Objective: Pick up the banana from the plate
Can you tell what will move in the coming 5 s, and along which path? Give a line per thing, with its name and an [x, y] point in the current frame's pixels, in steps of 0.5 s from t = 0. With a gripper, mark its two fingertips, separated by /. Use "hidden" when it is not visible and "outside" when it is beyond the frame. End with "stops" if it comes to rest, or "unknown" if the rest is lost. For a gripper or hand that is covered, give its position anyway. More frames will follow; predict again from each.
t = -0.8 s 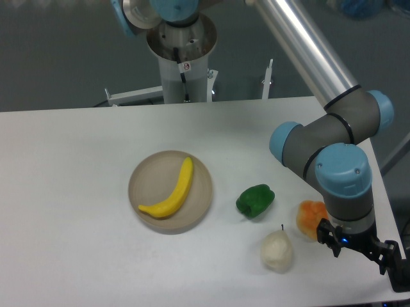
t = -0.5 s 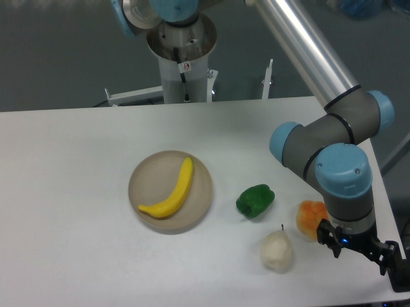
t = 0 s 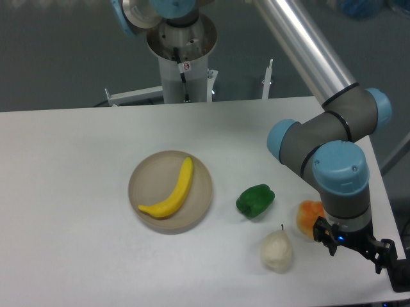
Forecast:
yellow banana: [176, 194] [176, 194] [176, 194] [176, 194] [176, 194] [176, 194] [176, 194] [174, 194] [182, 194] [197, 194] [218, 194]
gripper: [379, 270]/[335, 253] [363, 261]/[321, 244] [315, 224]/[274, 214] [256, 192]/[219, 182] [207, 187]/[175, 174] [198, 191]/[168, 180] [194, 193]/[165, 181] [187, 193]/[171, 187] [185, 193]/[173, 188] [187, 196]/[176, 192] [235, 193]/[224, 188]

